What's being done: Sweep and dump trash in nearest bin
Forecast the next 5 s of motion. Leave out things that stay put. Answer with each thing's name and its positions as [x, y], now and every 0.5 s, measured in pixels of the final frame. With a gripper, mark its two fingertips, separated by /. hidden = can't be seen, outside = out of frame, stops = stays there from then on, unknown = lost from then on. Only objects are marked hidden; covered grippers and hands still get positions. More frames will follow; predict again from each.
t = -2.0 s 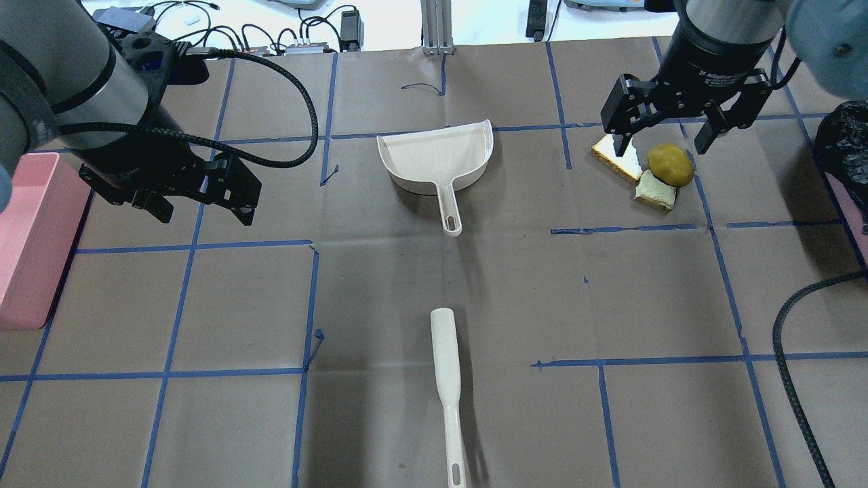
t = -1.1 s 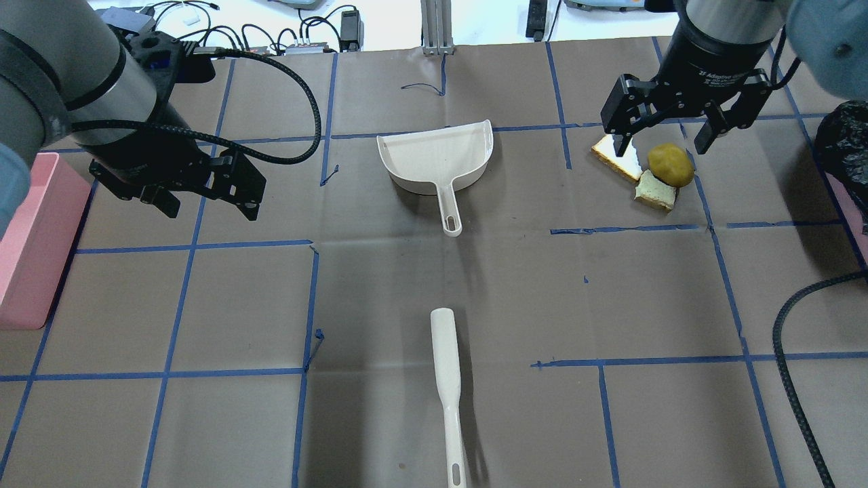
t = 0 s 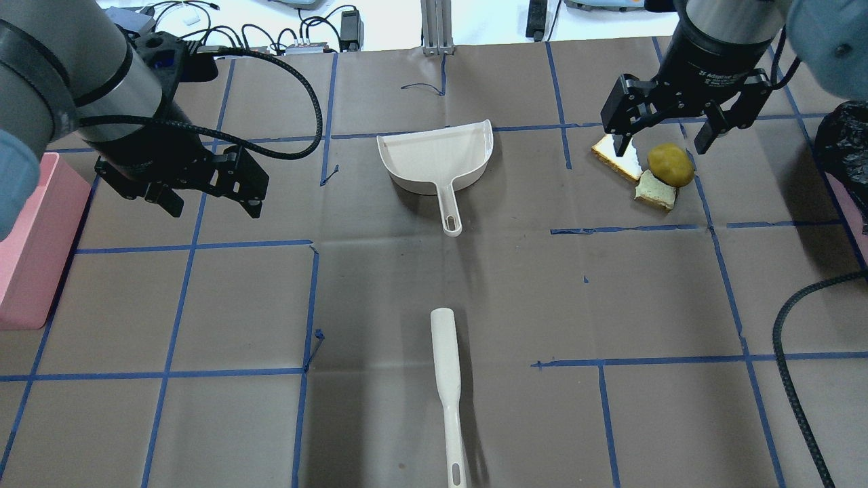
robot's left gripper: [183, 210]/[255, 211] [192, 208]/[264, 207] [191, 210]/[263, 210] [228, 241]/[297, 242] [333, 283]/[398, 288] [382, 327]/[446, 329] [403, 358]/[463, 357] [408, 382]/[467, 378] [413, 404]/[471, 398] [423, 420]/[480, 414] [423, 429]/[472, 424]

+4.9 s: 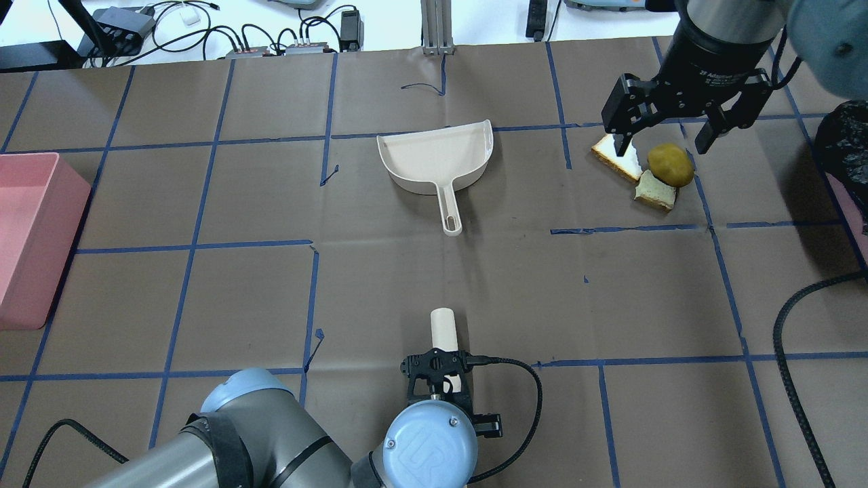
white hand brush: [448, 392] [448, 392] [448, 392] [449, 390] [446, 376] [415, 330] [384, 290] [356, 272] [328, 253] [307, 245] [303, 263]
robot's left gripper: [423, 427]/[474, 422] [423, 434]/[470, 429] [429, 435]/[463, 432] [443, 438]/[460, 436] [443, 427]/[460, 425] [413, 394]/[431, 392] [376, 323]/[394, 319] [329, 301]/[348, 298] [309, 290]/[328, 288] [291, 285]/[310, 284] [283, 309]/[304, 308]
robot's right gripper: [621, 151]/[695, 149] [621, 151]/[695, 149] [621, 151]/[695, 149] [621, 151]/[695, 149] [621, 151]/[695, 149] [620, 152]/[694, 150] [620, 150]/[695, 148] [619, 144]/[694, 142] [599, 133]/[669, 130] [536, 117]/[599, 112] [464, 128]/[520, 123]

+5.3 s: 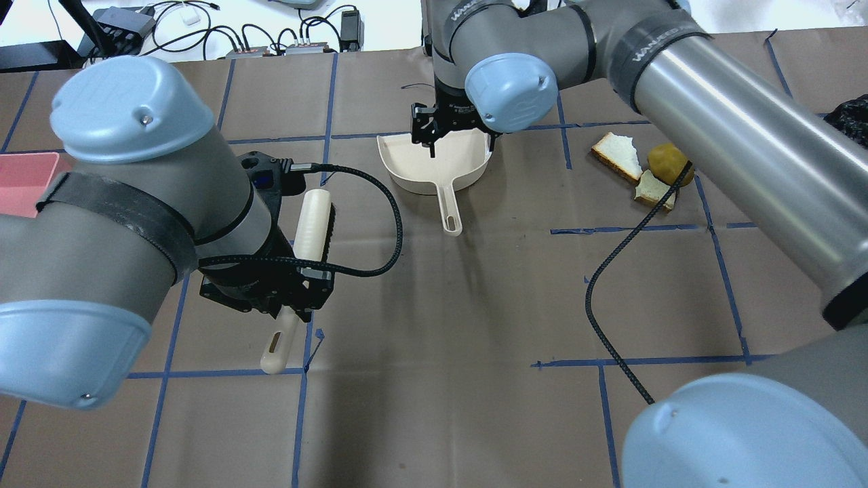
white hand brush: [301, 274] [297, 271] [297, 271] [297, 272] [297, 272] [297, 272] [297, 272] [297, 272] [300, 269] [302, 264] [318, 260]
beige dustpan: [438, 163] [438, 163] [438, 163] [438, 163] [438, 163] [439, 161] [446, 143] [460, 117] [489, 107] [562, 96] [651, 95]
robot's left gripper: [285, 316]/[306, 315] [281, 313]/[302, 313] [280, 314]/[301, 313] [280, 314]/[301, 313] [281, 315]/[302, 313] [282, 315]/[302, 314] [282, 315]/[302, 314] [283, 315]/[303, 313] [285, 312]/[305, 311] [286, 306]/[307, 305] [300, 304]/[319, 303]
robot's right gripper: [435, 154]/[489, 149] [421, 179]/[470, 171] [428, 191]/[475, 184] [428, 204]/[475, 197] [431, 202]/[470, 197] [441, 200]/[461, 198] [447, 181]/[464, 179] [463, 154]/[482, 153] [495, 142]/[514, 140] [598, 121]/[618, 117] [722, 124]/[740, 116]

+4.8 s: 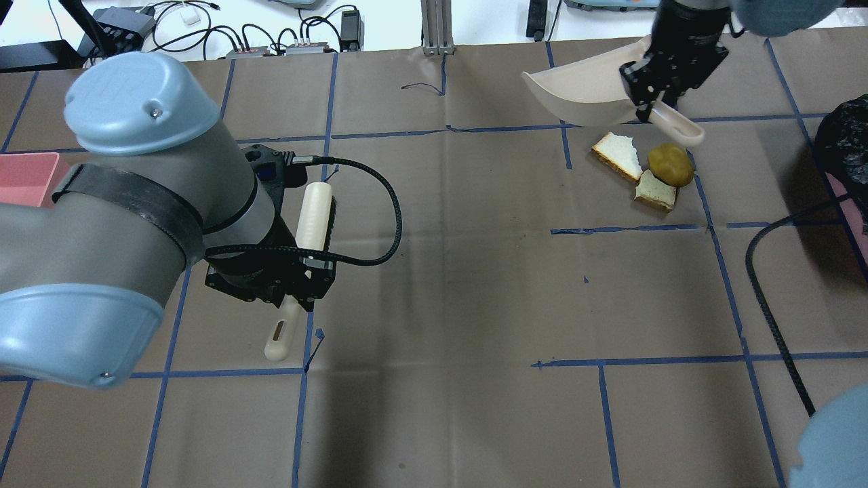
white hand brush: [304, 264] [335, 256] [409, 220] [477, 191] [532, 162] [565, 144] [570, 142] [575, 140] [581, 149] [585, 155] [603, 168]
beige dustpan: [602, 91] [709, 100] [785, 116] [818, 131] [811, 163] [794, 179] [780, 178] [767, 178] [759, 176] [754, 176] [750, 175]
robot's left gripper: [290, 305]/[310, 305] [323, 295]/[343, 295] [388, 259]/[407, 261] [455, 230]/[473, 233] [513, 203]/[530, 207] [554, 182]/[570, 183] [566, 173]/[580, 175] [562, 172]/[575, 176] [571, 188]/[583, 192] [580, 198]/[593, 202] [597, 209]/[610, 211]
robot's right gripper: [661, 119]/[681, 113] [788, 130]/[803, 120] outside outside outside outside [865, 168]/[861, 153] [850, 169]/[845, 154] [842, 167]/[837, 151] [830, 161]/[824, 146] [827, 158]/[820, 143]

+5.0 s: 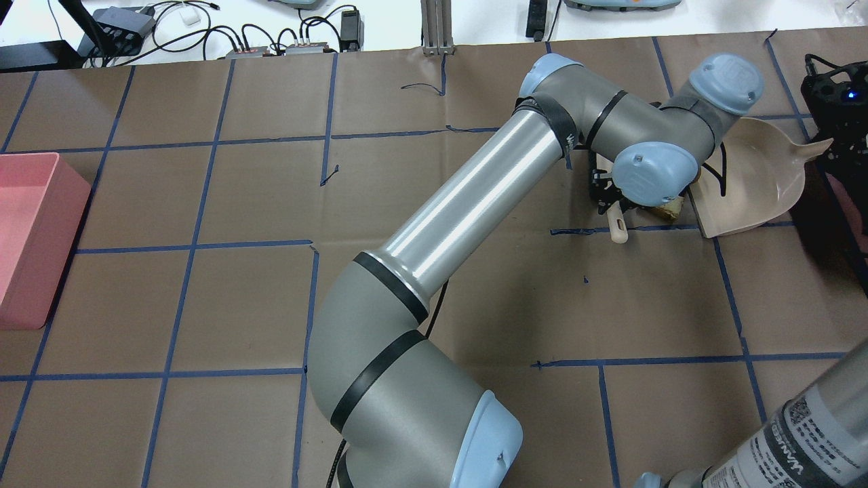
white hand brush: [605, 169] [622, 176] [667, 188] [718, 198] [753, 208] [716, 217] [679, 226] [662, 236] [676, 243] [712, 240] [761, 233]
beige dustpan: [750, 175] [750, 175] [749, 176] [747, 176] [745, 176] [739, 177] [733, 177] [729, 178] stops
small bread piece: [662, 203] [669, 209] [686, 216] [681, 219] [676, 221] [674, 218] [672, 216] [671, 214] hidden hidden hidden
yellow potato: hidden [684, 169] hidden hidden [719, 180] hidden hidden hidden hidden hidden hidden
robot's left gripper: [598, 209]/[612, 212] [622, 217]/[636, 218] [664, 225]/[680, 225] [730, 236]/[747, 232] [770, 231]/[788, 225] [694, 225]/[710, 221] [673, 257]/[687, 252] [669, 272]/[681, 266] [689, 280]/[701, 274] [717, 268]/[730, 261] [778, 245]/[794, 237]
robot's right gripper: [827, 158]/[820, 143] [827, 157]/[820, 143] [822, 159]/[815, 145] [820, 160]/[813, 145] [820, 159]/[813, 145] [810, 160]/[803, 145] [806, 160]/[799, 146] [804, 162]/[797, 148] stops

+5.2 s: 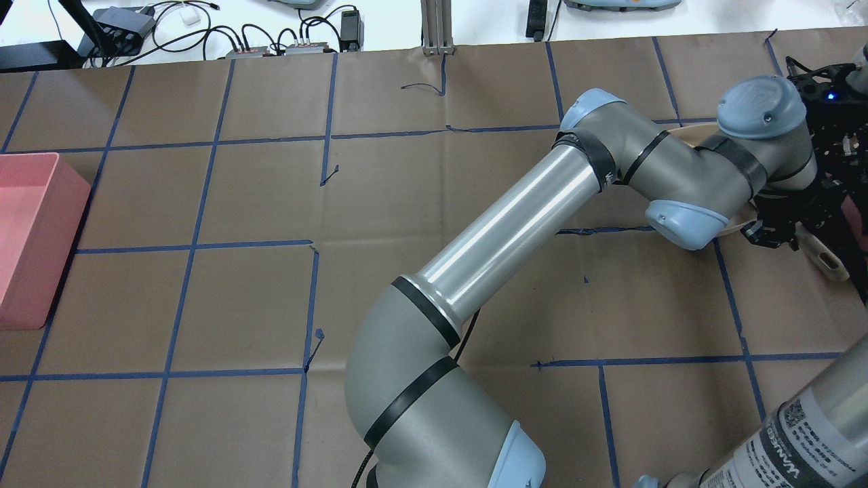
white hand brush: [779, 230] [736, 209] [693, 188] [601, 118] [512, 96] [478, 175] [471, 271] [468, 342] [461, 385] [457, 406] [454, 411]
beige dustpan: [724, 176] [722, 175] [721, 174] [720, 161] [719, 143] [722, 126] [748, 118] [792, 117] [841, 119] hidden hidden
large white bread piece: hidden hidden hidden hidden [679, 125] [681, 107] [704, 98] [757, 99] [829, 106] hidden hidden
small bread piece: hidden hidden hidden hidden [695, 169] [696, 153] [718, 146] [739, 144] hidden hidden hidden
yellow potato: hidden hidden hidden hidden [727, 137] [731, 121] [756, 111] [779, 108] hidden hidden hidden
robot's left gripper: [790, 244]/[806, 235] [749, 238]/[764, 230] [673, 205]/[689, 200] [583, 131]/[601, 128] [488, 119]/[507, 118] [469, 214]/[488, 212] [463, 310]/[482, 307] [463, 388]/[481, 386] [449, 430]/[467, 430] [449, 432]/[467, 432] [446, 437]/[463, 437]
robot's right gripper: [800, 164]/[793, 150] [798, 163]/[792, 149] [793, 160]/[787, 146] [795, 152]/[789, 137] [799, 133]/[794, 119] [804, 120]/[798, 104] [832, 113]/[827, 97] outside outside outside outside

